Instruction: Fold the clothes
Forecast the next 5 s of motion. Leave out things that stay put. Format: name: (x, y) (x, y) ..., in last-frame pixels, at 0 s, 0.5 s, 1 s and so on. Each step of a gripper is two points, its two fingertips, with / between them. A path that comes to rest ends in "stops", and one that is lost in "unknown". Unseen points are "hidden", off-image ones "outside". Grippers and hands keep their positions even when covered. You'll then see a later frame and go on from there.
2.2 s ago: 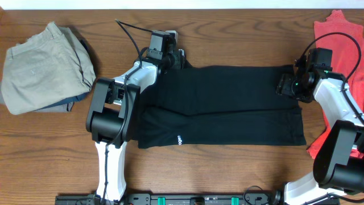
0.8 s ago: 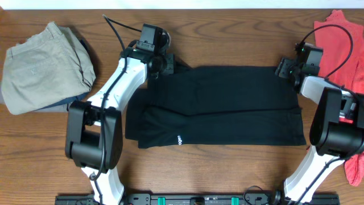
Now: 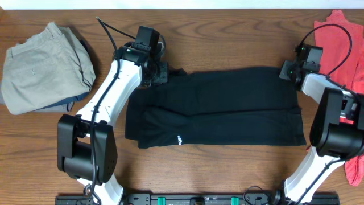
black polo shirt: (216, 107) (214, 115) (213, 120) (213, 120) (213, 121) (213, 121) (213, 121) (217, 120) (213, 119) (204, 120) (200, 120)
robot's left gripper: (160, 78)/(162, 78) (151, 93)/(152, 93) (148, 113)/(148, 113) (147, 117)/(156, 116) (145, 113)/(158, 112) (145, 112)/(157, 112) (130, 111)/(142, 109) (130, 112)/(141, 110) (129, 112)/(142, 110) (128, 115)/(141, 113) (128, 116)/(142, 114)
robot's right gripper: (289, 70)/(289, 70) (298, 91)/(298, 91) (308, 110)/(308, 110) (304, 111)/(317, 115) (302, 114)/(317, 118) (288, 116)/(313, 122) (283, 124)/(303, 130) (294, 127)/(294, 127) (294, 108)/(294, 108) (251, 108)/(251, 108) (233, 113)/(235, 112)

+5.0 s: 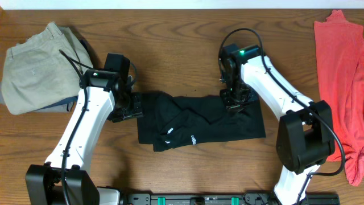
black polo shirt: (200, 120) (200, 119) (200, 119) (200, 119) (198, 118) (193, 117) (183, 117) (183, 117) (184, 117) (177, 118) (170, 117)
robot's left gripper: (128, 116)/(142, 114) (126, 117)/(144, 114) (130, 122)/(150, 120) (138, 128)/(157, 125) (150, 128)/(151, 128) (122, 115)/(123, 114) (109, 118)/(131, 109) (121, 116)/(143, 110) (132, 118)/(146, 116) (135, 123)/(136, 123) (124, 106)/(125, 106)
robot's right gripper: (233, 113)/(235, 112) (228, 116)/(235, 115) (242, 113)/(253, 111) (243, 112)/(255, 110) (244, 112)/(255, 110) (259, 109)/(269, 109) (265, 109)/(275, 109) (264, 109)/(275, 109) (264, 109)/(275, 109) (265, 109)/(275, 109) (272, 108)/(283, 108)

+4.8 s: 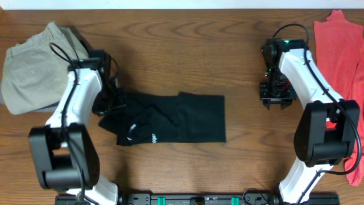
black polo shirt: (164, 118) (179, 117) (187, 117) (191, 116) (191, 116) (191, 116) (192, 116) (198, 114) (201, 113) (201, 111) (200, 109)
robot's left gripper: (118, 113)/(119, 113) (157, 104)/(158, 104) (192, 106)/(193, 106) (206, 105)/(226, 107) (160, 88)/(179, 85) (156, 89)/(174, 90) (162, 106)/(178, 108) (157, 130)/(170, 130) (161, 97)/(185, 99) (173, 105)/(192, 108) (200, 114)/(200, 115)
robot's right gripper: (270, 109)/(281, 109) (272, 108)/(283, 108) (272, 108)/(283, 108) (270, 108)/(282, 108) (236, 109)/(247, 109) (191, 115)/(195, 114) (205, 143)/(211, 142) (229, 106)/(242, 105) (224, 110)/(237, 110) (221, 111)/(234, 111) (232, 112)/(245, 113)

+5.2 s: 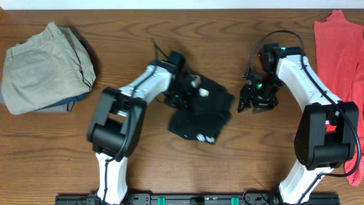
black polo shirt: (200, 108) (126, 74) (77, 57) (43, 58) (41, 63) (39, 66) stops
robot's left gripper: (188, 107)/(189, 108) (119, 67)/(120, 67) (60, 49)/(61, 49) (26, 67)/(34, 62) (21, 71)/(44, 53) (101, 81)/(129, 75) (94, 101)/(126, 97) (70, 127)/(109, 125) (68, 134)/(107, 132) stops
robot's right gripper: (241, 111)/(254, 113) (252, 111)/(265, 113) (252, 111)/(266, 113) (252, 112)/(266, 114) (251, 110)/(266, 112) (248, 101)/(271, 107) (263, 100)/(289, 108) (277, 111)/(309, 114) (273, 137)/(305, 141) (272, 138)/(304, 141) (268, 120)/(303, 114)

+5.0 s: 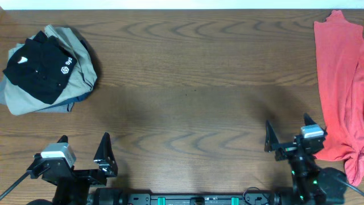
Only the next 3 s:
robot's left gripper: (68, 134)/(108, 132) (68, 134)/(108, 132) (68, 134)/(108, 132) (69, 135)/(108, 133) (86, 130)/(121, 130) (96, 112)/(127, 112) (98, 116)/(128, 115)
robot's right gripper: (268, 120)/(303, 114) (260, 117)/(291, 112) stops

